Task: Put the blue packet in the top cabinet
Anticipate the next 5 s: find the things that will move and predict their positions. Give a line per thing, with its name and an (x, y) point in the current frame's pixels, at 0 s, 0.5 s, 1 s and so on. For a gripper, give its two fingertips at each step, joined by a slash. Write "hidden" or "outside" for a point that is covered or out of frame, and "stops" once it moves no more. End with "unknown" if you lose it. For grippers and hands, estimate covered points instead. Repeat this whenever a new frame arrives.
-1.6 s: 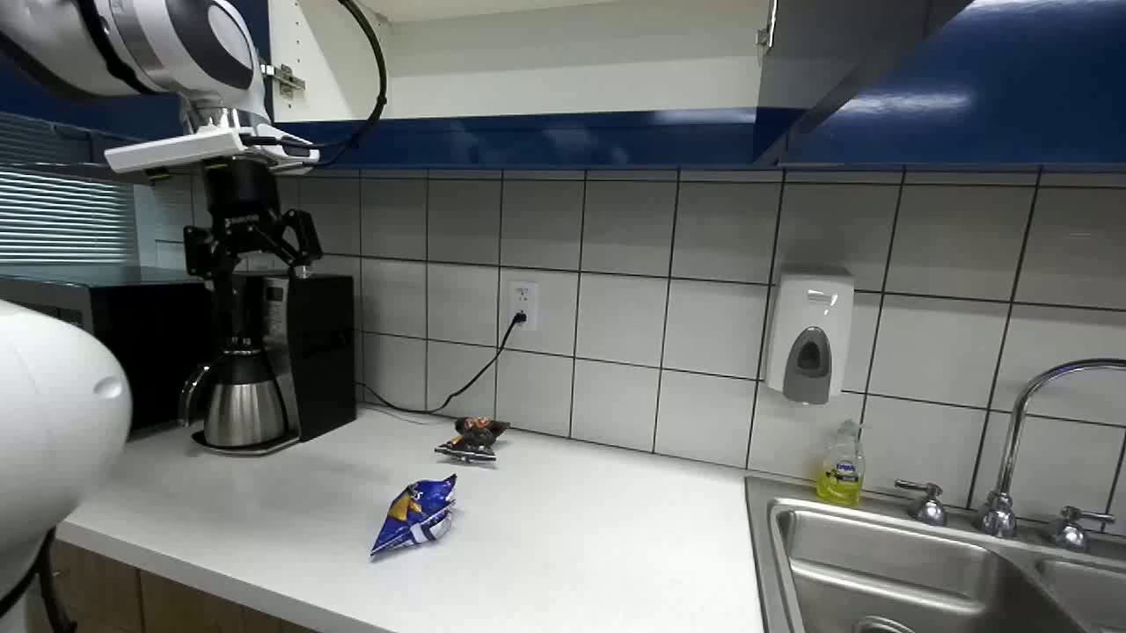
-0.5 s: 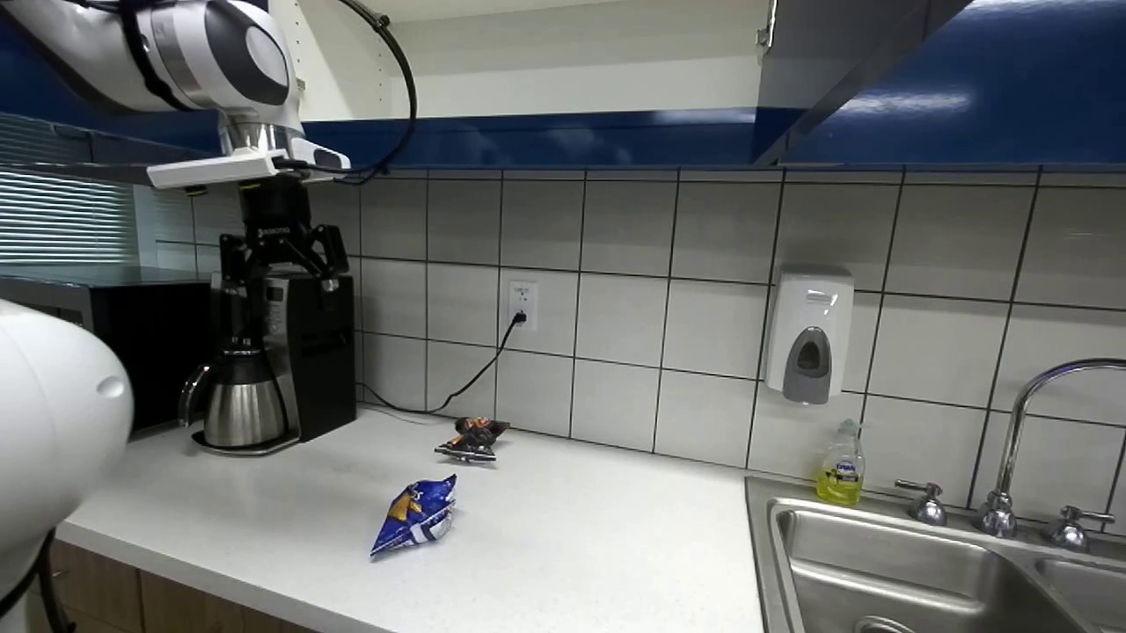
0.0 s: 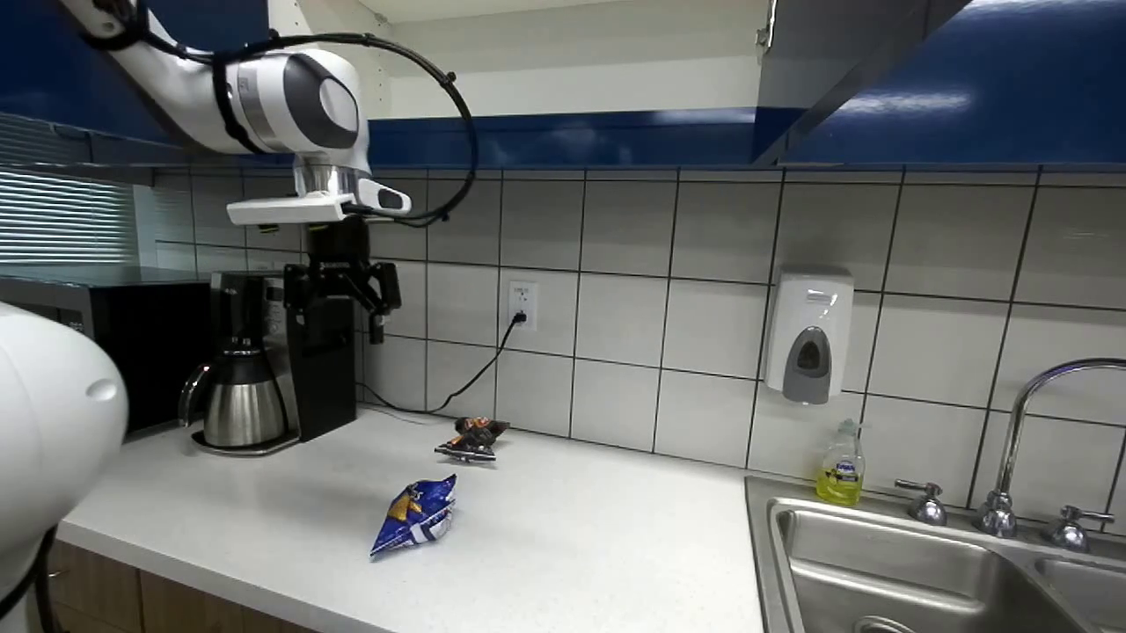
gripper: (377, 343)/(316, 344) (406, 386)/(346, 386) (421, 420)/(363, 423) (419, 453)/(360, 455) (424, 474)/(366, 479) (426, 487)/(369, 494) (425, 492)/(368, 499) (422, 500)/(373, 506) (406, 508)/(391, 510) (400, 507)/(399, 507) (402, 497)/(402, 497)

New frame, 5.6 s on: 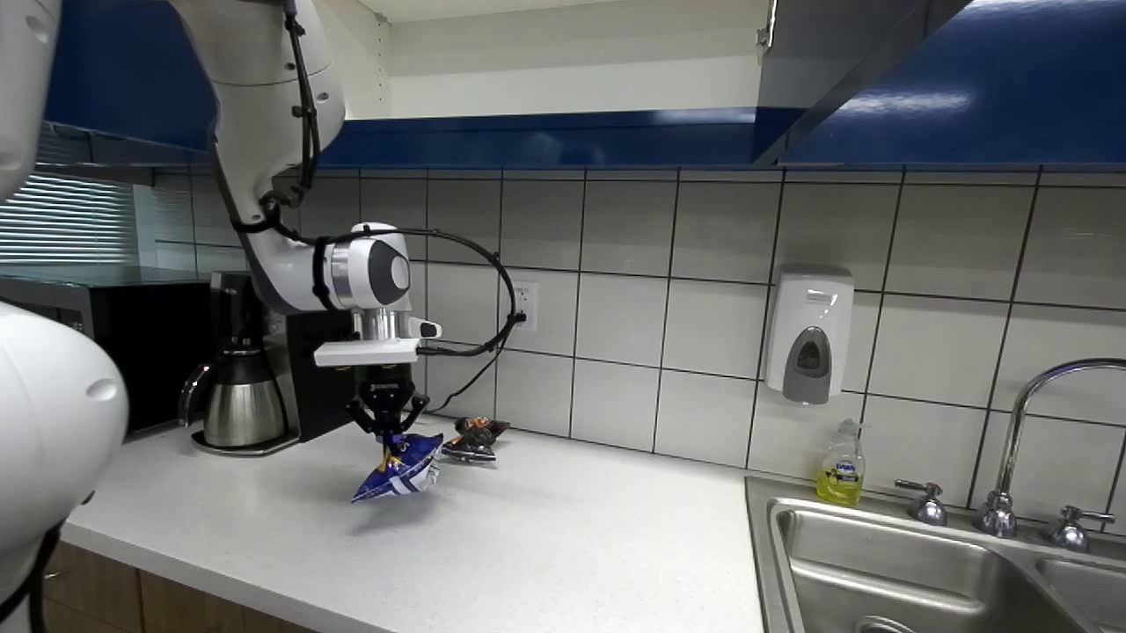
blue chip packet: (403, 468) (388, 447) (377, 419) (365, 347) (349, 238) (350, 147) (352, 56) (380, 50) (407, 43) (430, 42) (445, 58)
gripper: (392, 458)/(391, 458) (378, 439)/(378, 439) (368, 414)/(367, 415) (355, 336)/(355, 336) (331, 225)/(331, 226) (327, 121)/(326, 121) (336, 44)/(336, 44) (374, 28)/(373, 28) (401, 23)/(401, 23) (415, 35)/(414, 35) (434, 49)/(433, 49)

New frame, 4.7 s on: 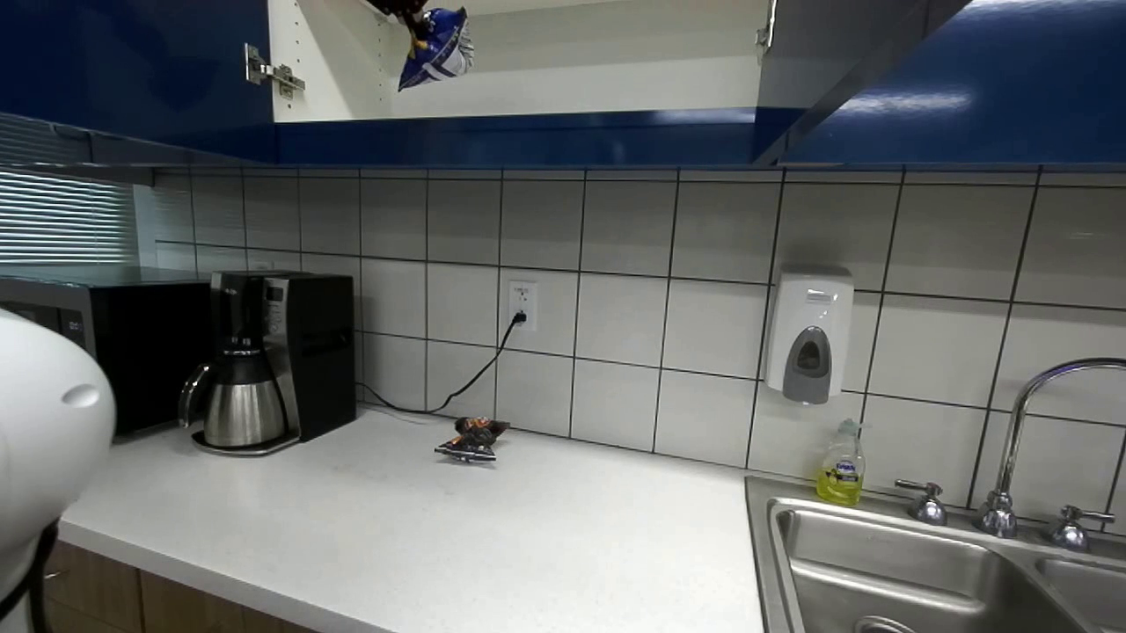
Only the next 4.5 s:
blue chip packet: (436, 47) (453, 67) (461, 95) (466, 107) stops
gripper: (423, 40)/(423, 40) (441, 59)/(441, 59) (452, 86)/(451, 86) (460, 98)/(455, 99) (473, 88)/(442, 92) (475, 68)/(432, 74) (466, 55)/(421, 62) (440, 51)/(392, 59) (408, 88)/(356, 94) (394, 171)/(339, 178)

